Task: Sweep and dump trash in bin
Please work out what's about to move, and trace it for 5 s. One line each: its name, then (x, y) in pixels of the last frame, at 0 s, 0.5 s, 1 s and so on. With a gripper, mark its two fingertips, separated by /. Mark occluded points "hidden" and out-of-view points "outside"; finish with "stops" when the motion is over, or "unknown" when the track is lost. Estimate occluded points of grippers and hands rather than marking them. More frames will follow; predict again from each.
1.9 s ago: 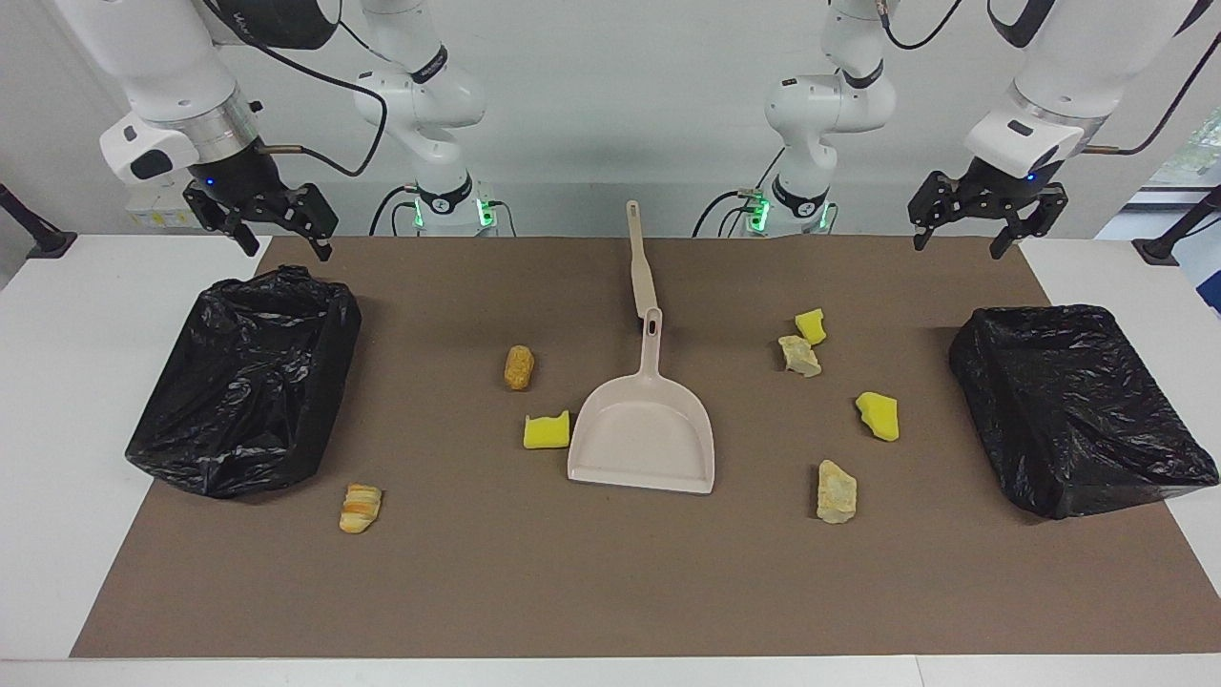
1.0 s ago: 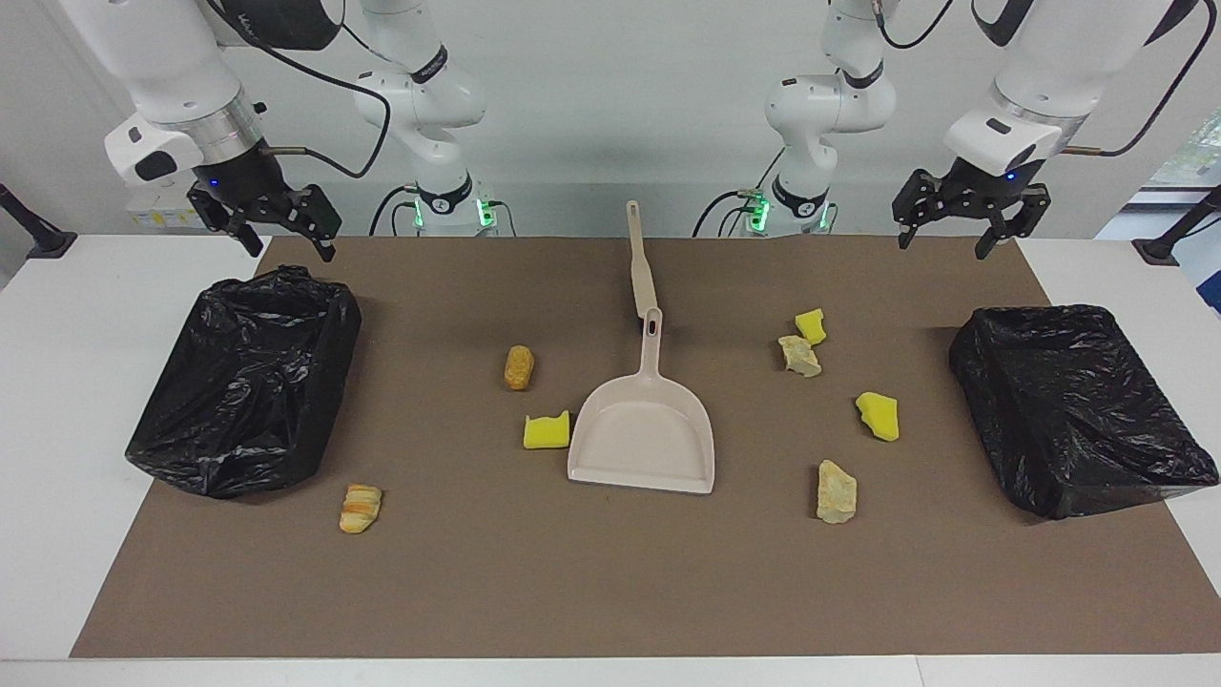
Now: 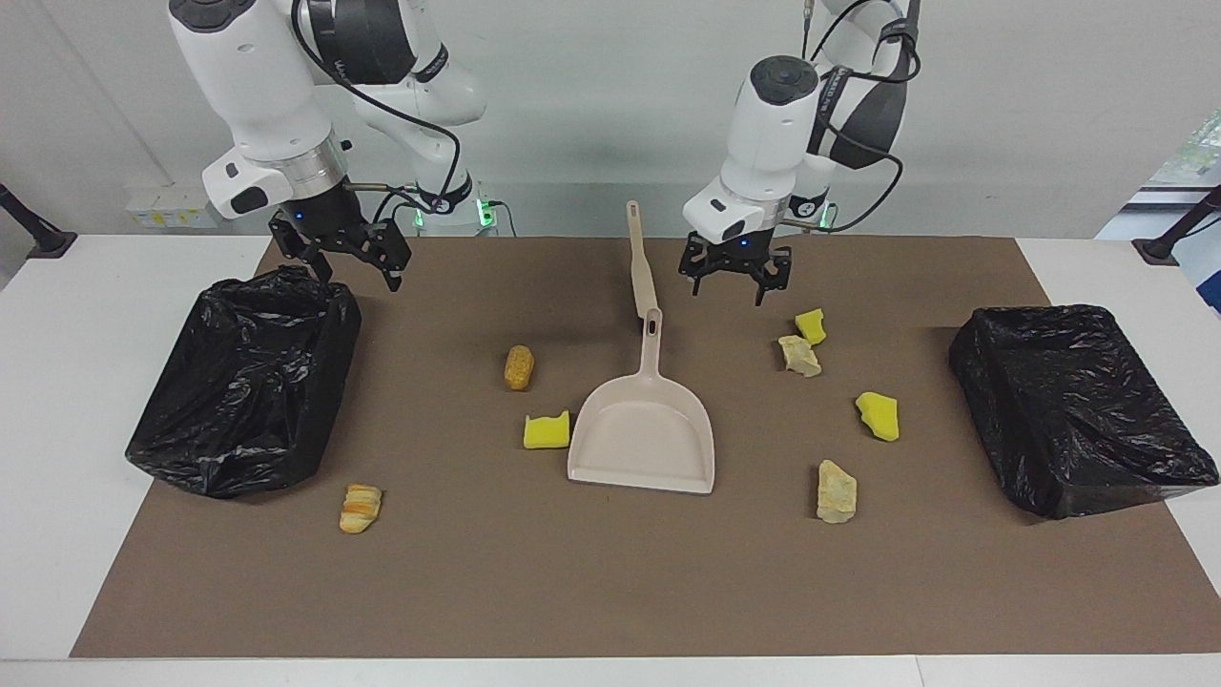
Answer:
beige hand brush: (641, 269) (641, 269) (641, 269) (641, 269) (641, 269) (648, 271) (709, 278) (811, 333) (870, 449) (897, 507) (893, 493)
robot's left gripper: (701, 292)/(759, 301) (655, 289)/(706, 295) (630, 248)/(677, 252) (616, 232)/(659, 235) (622, 233)/(648, 235) (642, 230)/(654, 231) (709, 223)/(723, 225) (824, 281)/(838, 285) (898, 391)/(915, 398) (952, 471)/(967, 483) (945, 473)/(955, 486)
robot's right gripper: (329, 279)/(393, 286) (372, 296)/(433, 304) (415, 316)/(473, 327) (469, 342)/(525, 353) (485, 342)/(541, 352) (487, 341)/(543, 352) (534, 337)/(588, 349) (577, 343)/(630, 352) (619, 347)/(669, 357) (631, 349)/(668, 356) (640, 354)/(657, 356)

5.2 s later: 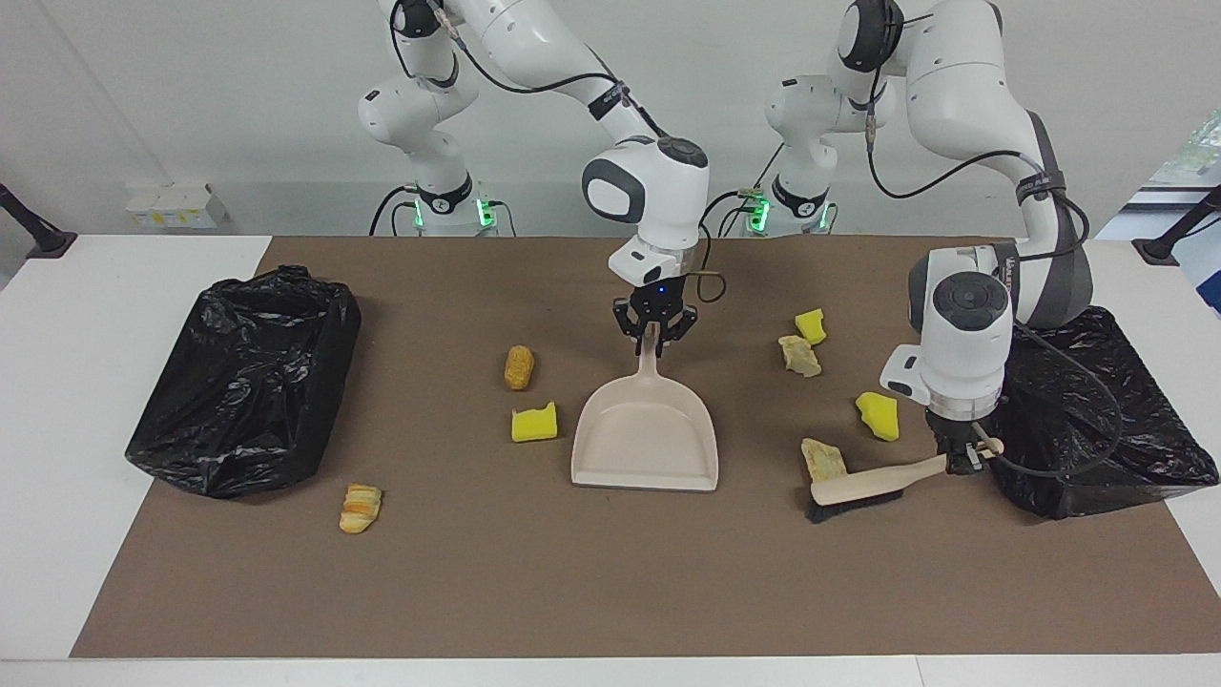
beige dustpan: (645, 424) (650, 424) (652, 424) (653, 424) (647, 424) (634, 432) (618, 442) (618, 416) (615, 385) (616, 369) (624, 370)
beige hand brush: (887, 479) (882, 418) (890, 376) (918, 364) (930, 353) (900, 337) (866, 318) (861, 291) (837, 290) (813, 315) (792, 331)
large beige food chunk: (824, 466) (817, 407) (815, 378) (815, 372) (815, 372) (810, 373) (803, 374) (803, 374) (803, 374) (793, 377) (756, 385)
small beige food chunk: (799, 355) (798, 350) (794, 341) (794, 340) (794, 340) (791, 339) (788, 338) (788, 338) (785, 338) (768, 341) (738, 343)
small yellow sponge piece: (811, 326) (810, 322) (809, 314) (809, 313) (809, 313) (809, 313) (809, 313) (809, 313) (805, 315) (786, 322) (760, 331)
irregular yellow sponge piece: (878, 414) (876, 401) (874, 377) (875, 372) (876, 372) (857, 370) (834, 366) (834, 366) (834, 366) (824, 372) (788, 387)
robot's left gripper: (946, 454)/(954, 468) (933, 365)/(939, 378) (934, 324)/(946, 335) (950, 312)/(965, 319) (917, 294)/(932, 294) (866, 292)/(880, 291) (847, 260)/(862, 258) (818, 239)/(830, 232) (784, 253)/(793, 244) (769, 283)/(779, 276) (765, 287)/(778, 284)
robot's right gripper: (640, 354)/(658, 356) (639, 355)/(656, 356) (634, 353)/(654, 354) (631, 348)/(653, 349) (635, 347)/(652, 348) (615, 356)/(634, 355) (558, 368)/(575, 360) (546, 364)/(558, 352) (542, 356)/(546, 341) (547, 358)/(546, 343) (556, 361)/(553, 346)

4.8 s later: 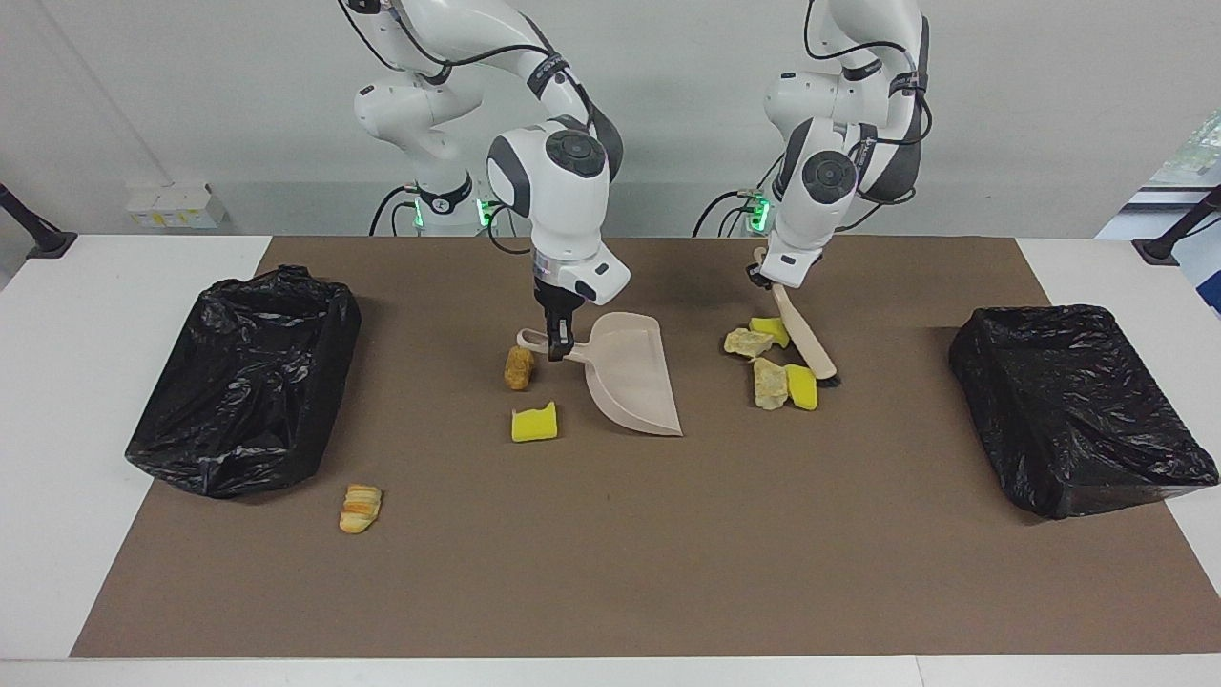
beige hand brush: (801, 330) (777, 333) (717, 334) (664, 328) (677, 324) (729, 318) (725, 348) (682, 336) (675, 323) (675, 315) (698, 337)
large beige food chunk: (769, 384) (735, 387) (666, 381) (631, 380) (634, 387) (643, 387) (645, 389) (632, 398) stops
small beige food chunk: (748, 343) (722, 343) (675, 336) (640, 345) (642, 349) (658, 345) (658, 345) (633, 355) stops
small yellow sponge piece: (769, 330) (746, 332) (689, 320) (686, 344) (700, 355) (698, 355) (697, 355) (659, 347) (649, 339) (655, 345) (662, 356)
irregular yellow sponge piece: (801, 385) (767, 389) (697, 386) (653, 384) (662, 390) (710, 399) (706, 401) (675, 406) (678, 405) (684, 400) (686, 398)
robot's left gripper: (767, 288)/(779, 283) (753, 286)/(766, 284) (701, 289)/(714, 289) (641, 276)/(654, 276) (658, 269)/(672, 269) (706, 266)/(719, 263) (702, 301)/(714, 298) (661, 291)/(674, 290) (655, 275)/(669, 274) (656, 261)/(670, 261) (672, 276)/(686, 275)

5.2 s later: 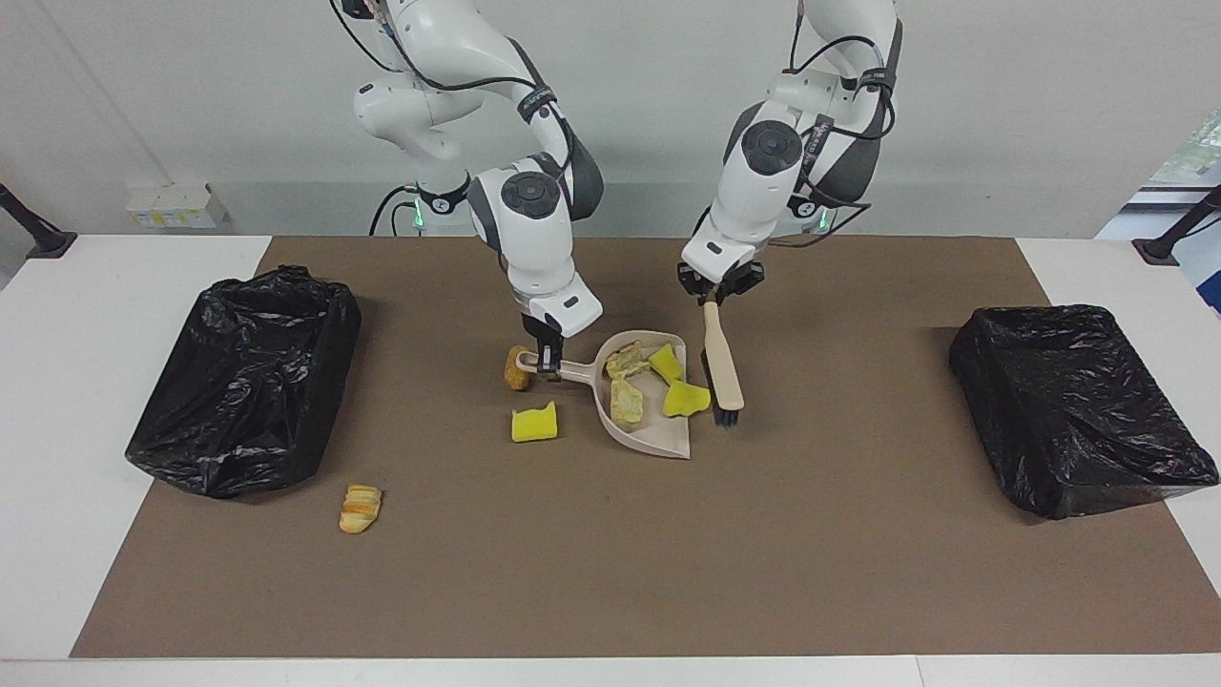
beige dustpan: (628, 389) (631, 383) (632, 382) (632, 382) (630, 381) (634, 377) (619, 356) (538, 351) (414, 349) (290, 329) (211, 320)
beige hand brush: (719, 361) (717, 375) (697, 361) (690, 348) (699, 341) (738, 326) (763, 329) stops
large beige food chunk: (626, 403) (626, 398) (623, 397) (619, 397) (616, 399) (619, 394) (604, 376) (520, 374) (396, 371) (269, 346) (186, 332)
small beige food chunk: (626, 361) (625, 356) (625, 356) (622, 357) (622, 358) (624, 352) (608, 332) (531, 323) (416, 319) (299, 299) (223, 291)
small yellow sponge piece: (666, 363) (662, 358) (663, 359) (664, 362) (664, 362) (666, 356) (655, 332) (580, 323) (462, 324) (341, 308) (263, 306)
irregular yellow sponge piece: (685, 399) (676, 393) (668, 394) (666, 396) (670, 397) (674, 390) (665, 367) (582, 364) (452, 366) (320, 345) (237, 339)
robot's left gripper: (703, 305)/(717, 305) (719, 327)/(732, 328) (667, 299)/(681, 299) (673, 291)/(687, 290) (680, 285)/(694, 285) (714, 267)/(728, 265) (740, 269)/(755, 268) stops
robot's right gripper: (555, 381)/(556, 366) (556, 381)/(556, 366) (556, 381)/(556, 366) (555, 381)/(555, 366) (552, 381)/(553, 367) (552, 380)/(552, 365) (540, 360)/(539, 345) (449, 354)/(451, 337) (307, 355)/(313, 338) (182, 327)/(192, 311) (86, 285)/(99, 270)

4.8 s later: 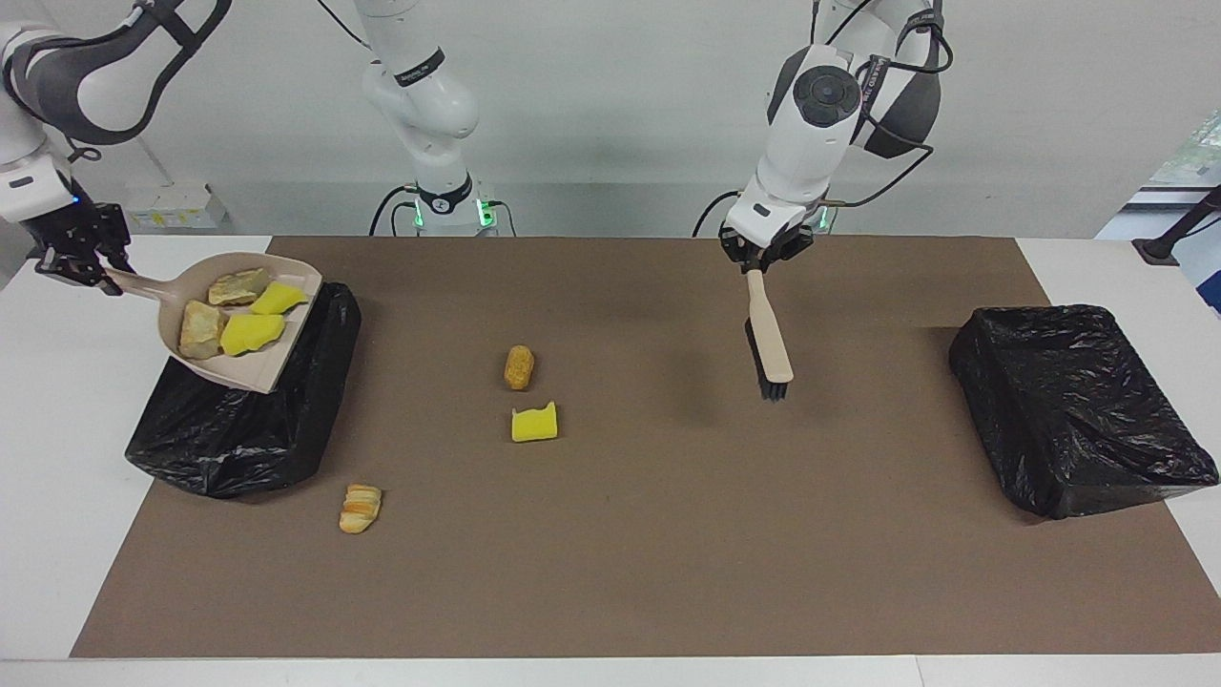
beige dustpan: (227, 317) (184, 326) (185, 317) (176, 286) (200, 292) (269, 321) (354, 350) (445, 372) (544, 388) (625, 403) (665, 399)
beige hand brush: (767, 332) (756, 328) (678, 283) (633, 257) stops
large beige food chunk: (200, 330) (163, 334) (218, 356) (237, 356) (216, 368) stops
small beige food chunk: (238, 286) (199, 297) (256, 314) (285, 317) (290, 320) hidden hidden (290, 321) stops
small yellow sponge piece: (279, 298) (237, 318) (273, 344) (279, 348) hidden hidden (250, 345) stops
irregular yellow sponge piece: (252, 332) (213, 351) (247, 385) (249, 388) (235, 390) stops
robot's left gripper: (745, 271)/(760, 270) (738, 268)/(753, 267) (661, 230)/(674, 229) (615, 210)/(627, 210) (618, 212)/(629, 211) (610, 215)/(638, 214) (629, 243)/(674, 243) (706, 264)/(759, 267) (798, 264)/(859, 272) (868, 264)/(936, 274) (884, 260)/(954, 270)
robot's right gripper: (115, 293)/(127, 278) (67, 282)/(81, 267) (68, 279)/(81, 263) (51, 226)/(65, 210) (75, 241)/(89, 225) (155, 270)/(170, 254) (254, 284)/(271, 271) (376, 290)/(396, 281) (508, 298)/(528, 293) (600, 318)/(619, 315) (647, 320)/(664, 319)

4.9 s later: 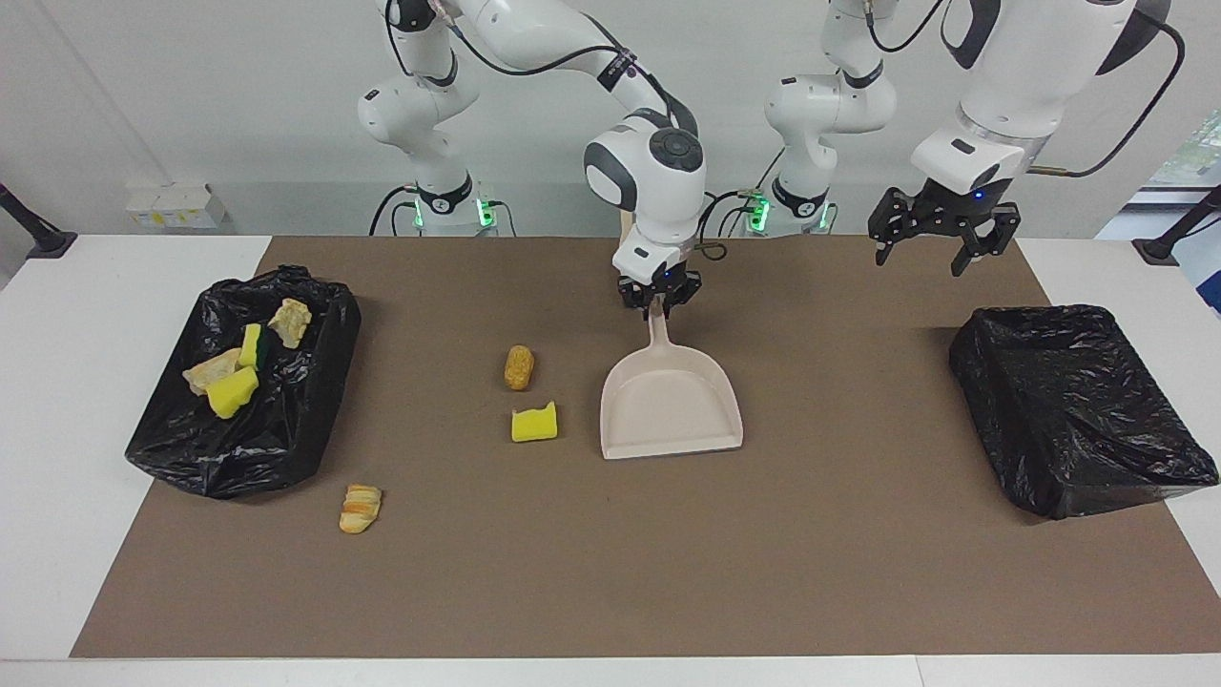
beige hand brush: (630, 254) hidden (630, 254) (630, 254) (630, 254) (630, 254) (630, 254) (627, 254) (617, 257) (575, 290) (488, 353)
robot's left gripper: (883, 261)/(953, 270) (895, 259)/(965, 267) (893, 258)/(964, 267) (890, 257)/(961, 266) (893, 251)/(963, 259) (908, 252)/(977, 255) (908, 252)/(976, 254) (904, 251)/(972, 254) (902, 251)/(971, 254) (901, 251)/(970, 254) (816, 257)/(882, 264)
robot's right gripper: (647, 318)/(664, 317) (641, 325)/(658, 325) (643, 336)/(662, 336) (617, 311)/(668, 311) (603, 252)/(650, 254) (601, 225)/(645, 225) (609, 217)/(647, 217) (617, 221)/(630, 221) (615, 221)/(626, 221) (568, 244)/(582, 245) (484, 305)/(499, 305)

